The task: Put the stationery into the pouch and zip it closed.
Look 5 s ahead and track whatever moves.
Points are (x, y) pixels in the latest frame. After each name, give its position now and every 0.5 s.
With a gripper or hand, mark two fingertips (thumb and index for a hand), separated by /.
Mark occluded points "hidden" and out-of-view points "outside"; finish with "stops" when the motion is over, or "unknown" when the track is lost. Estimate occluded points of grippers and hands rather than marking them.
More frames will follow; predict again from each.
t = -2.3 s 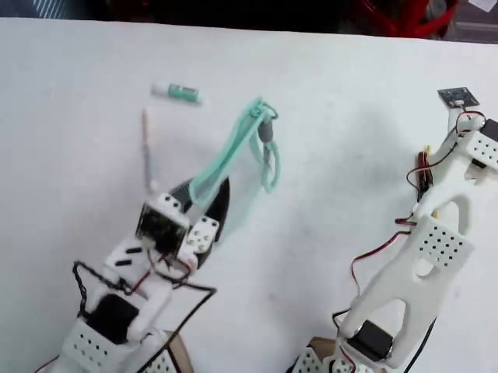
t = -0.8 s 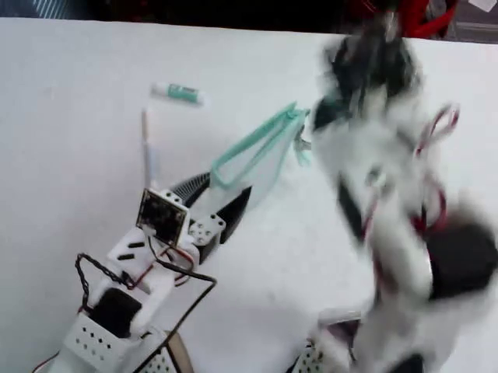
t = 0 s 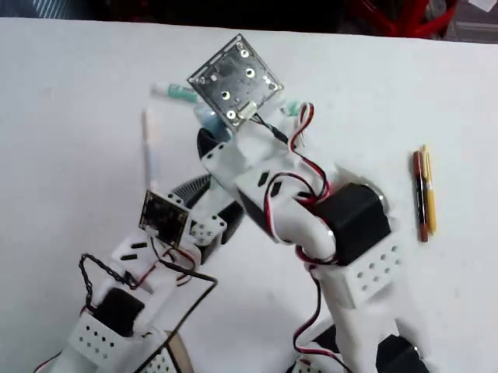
teal mesh zipper pouch: (252, 167) (248, 165) (250, 167) (242, 165) (236, 164) (240, 166) (240, 166) (234, 163) stops
small light blue stationery item: (212, 122) (229, 116) (233, 138) (226, 127) (222, 119) (232, 125) hidden (226, 135) hidden hidden hidden
left gripper: (212, 174)/(253, 188) (207, 170)/(244, 183) (209, 170)/(246, 184) (202, 169)/(238, 182) (198, 169)/(233, 180) (202, 171)/(237, 181) (202, 171)/(237, 181) (194, 165)/(234, 173) (190, 165)/(233, 170) stops
right gripper: (202, 128)/(225, 120) (217, 119)/(240, 112) (222, 141)/(244, 134) (214, 128)/(237, 121) (211, 118)/(233, 112) (221, 125)/(243, 118) (232, 137)/(264, 119) (250, 124)/(276, 105) (283, 95)/(301, 88) (361, 136)/(382, 133) (408, 171)/(430, 171)

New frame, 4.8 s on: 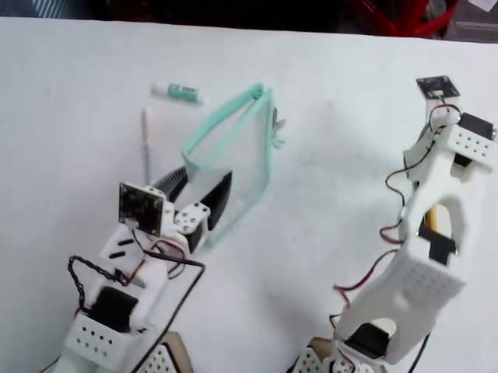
red and black pen: (420, 197) (419, 197) (413, 193) (400, 164) (325, 96) (227, 65) (213, 78) (216, 134) (209, 186) stops
right gripper: (410, 165)/(433, 162) (405, 179)/(425, 180) (404, 174)/(416, 174) (390, 145)/(403, 143) (316, 89)/(330, 85) (214, 64)/(230, 57) (200, 76)/(218, 68) (227, 86)/(259, 73) (319, 101)/(367, 89) (413, 149)/(452, 148) (416, 173)/(442, 175)

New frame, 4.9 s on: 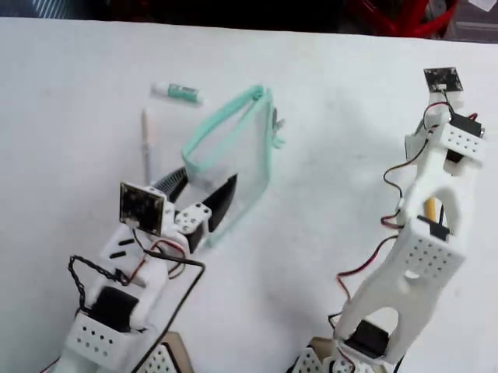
yellow pen: (429, 190) (426, 190) (426, 178) (358, 134) (293, 97) (246, 85) (214, 99) (237, 190) (236, 187) (236, 189) (237, 164)
left gripper: (190, 165)/(237, 174) (190, 165)/(237, 174) (190, 165)/(237, 174) (190, 165)/(237, 174) (190, 165)/(237, 174) (190, 165)/(237, 174) (190, 165)/(237, 174) (190, 165)/(237, 174) (191, 165)/(238, 174) (195, 165)/(240, 176) (135, 174)/(184, 182)
right gripper: (415, 172)/(445, 173) (419, 180)/(432, 180) (418, 161)/(431, 161) (345, 121)/(361, 117) (277, 87)/(296, 80) (230, 73)/(249, 66) (197, 68)/(223, 57) (219, 89)/(275, 68) (238, 90)/(278, 84) (250, 109)/(265, 105) (261, 106)/(272, 103)

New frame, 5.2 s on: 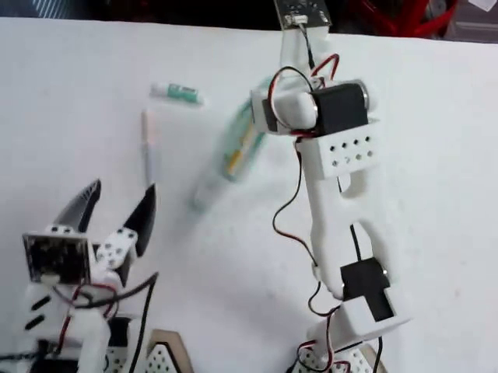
teal mesh zipper pouch: (235, 148) (260, 148) (274, 151) (276, 152) (276, 151) (277, 151) (281, 157) (285, 164) (284, 162) (282, 159) (280, 158)
red and black pen: (217, 180) hidden hidden hidden hidden hidden hidden hidden hidden (279, 197) (279, 196)
yellow pen: (241, 148) (264, 150) (274, 159) (272, 162) (270, 160) (272, 159) (279, 164) (284, 172) (283, 171) (278, 168) (275, 166)
green and white glue stick: (178, 92) (178, 92) (178, 92) (178, 92) (177, 96) (176, 99) (175, 100) hidden (189, 134) (189, 134) hidden
left gripper: (100, 180)/(154, 183) (106, 132)/(154, 131) (121, 102)/(160, 101) (145, 95)/(176, 100) (160, 98)/(182, 106) (159, 95)/(172, 102) (160, 98)/(177, 105) (174, 117)/(192, 125) (163, 106)/(183, 118) (165, 111)/(199, 131) (181, 126)/(205, 141)
right gripper: (266, 104)/(276, 102) (277, 105)/(288, 102) (284, 109)/(295, 107) (284, 111)/(295, 109) (283, 111)/(294, 109) (286, 111)/(297, 109) (291, 117)/(302, 115) (293, 123)/(303, 120) (292, 122)/(302, 120) stops
human hand: outside outside outside (143, 317)/(103, 319) outside outside (151, 362)/(100, 347) outside outside outside outside

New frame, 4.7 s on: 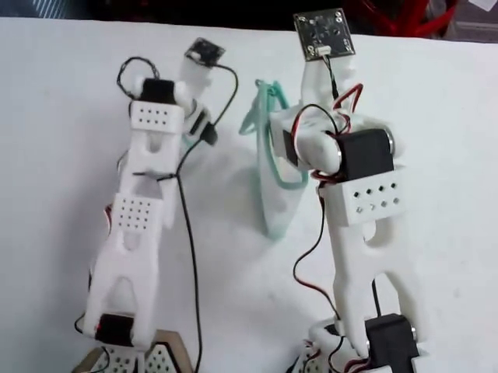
teal mesh zipper pouch: (281, 159) (280, 158) (280, 156) (281, 155) (281, 154) (282, 154) (282, 154) (282, 154) (282, 154) (300, 158) (336, 182)
red and black pen: (279, 197) (279, 196) (279, 192) (279, 190) (281, 188) (281, 188) (281, 188) (281, 188) (281, 188) (295, 191) (326, 196)
yellow pen: (276, 166) (275, 166) (273, 164) (273, 164) (273, 165) (273, 165) (273, 165) (273, 165) (273, 165) (291, 172) (328, 183)
green and white glue stick: (189, 134) hidden (196, 136) (196, 136) (196, 136) (196, 136) hidden hidden (217, 61) (255, 77) (245, 98)
left gripper: (172, 121)/(212, 144) (187, 130)/(201, 140) (160, 83)/(176, 92) (160, 86)/(186, 99) (179, 121)/(220, 142) (177, 128)/(216, 152) (188, 131)/(206, 143) (172, 94)/(187, 103) (186, 75)/(216, 86) (240, 84)/(267, 94) (235, 103)/(258, 111)
right gripper: (289, 122)/(299, 120) (288, 123)/(298, 120) (288, 123)/(298, 120) (291, 124)/(301, 121) (296, 125)/(306, 123) (297, 125)/(307, 123) (297, 125)/(307, 123) (296, 124)/(307, 122) (296, 122)/(306, 120) (300, 108)/(314, 106) (334, 130)/(368, 126)

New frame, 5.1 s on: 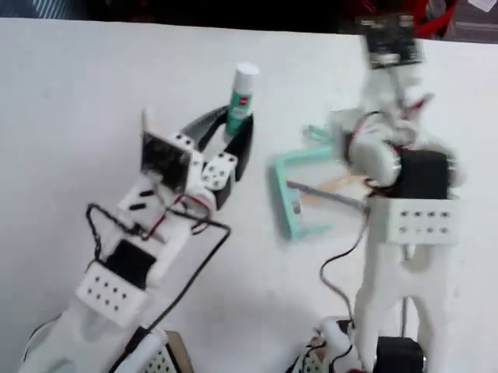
teal mesh zipper pouch: (344, 187) (351, 187) (352, 187) (354, 186) (347, 189) (339, 192) (298, 196) (254, 202) (246, 205) (239, 206) (237, 205)
small light blue stationery item: (296, 203) (296, 203) (295, 203) (295, 203) (287, 201) (280, 199) (263, 197) hidden hidden hidden hidden
red and black pen: (333, 197) (335, 200) (334, 200) (334, 200) (327, 201) (320, 202) (276, 200) (228, 195) (217, 193) (217, 192) (214, 190)
yellow pen: (336, 186) (342, 182) (341, 182) (341, 183) (336, 184) (332, 185) (291, 189) (253, 189) (249, 190) stops
green and white glue stick: (240, 103) (226, 118) (230, 121) (234, 124) (235, 124) (236, 124) (236, 124) (232, 123) (211, 127) (176, 141) (173, 143)
left gripper: (230, 106)/(253, 114) (216, 122)/(240, 129) (219, 125)/(244, 132) (223, 128)/(247, 135) (223, 129)/(247, 136) (224, 129)/(248, 137) (224, 129)/(248, 137) (220, 127)/(244, 135) (201, 129)/(225, 135) (166, 140)/(194, 145) (163, 143)/(191, 147)
right gripper: (342, 136)/(381, 132) (415, 156)/(451, 159) (407, 163)/(440, 170) (400, 170)/(430, 181) (407, 178)/(430, 187) (415, 185)/(430, 194) (376, 200)/(384, 201) (325, 213)/(331, 200) (318, 216)/(325, 198) (314, 224)/(317, 214) (303, 223)/(302, 214)

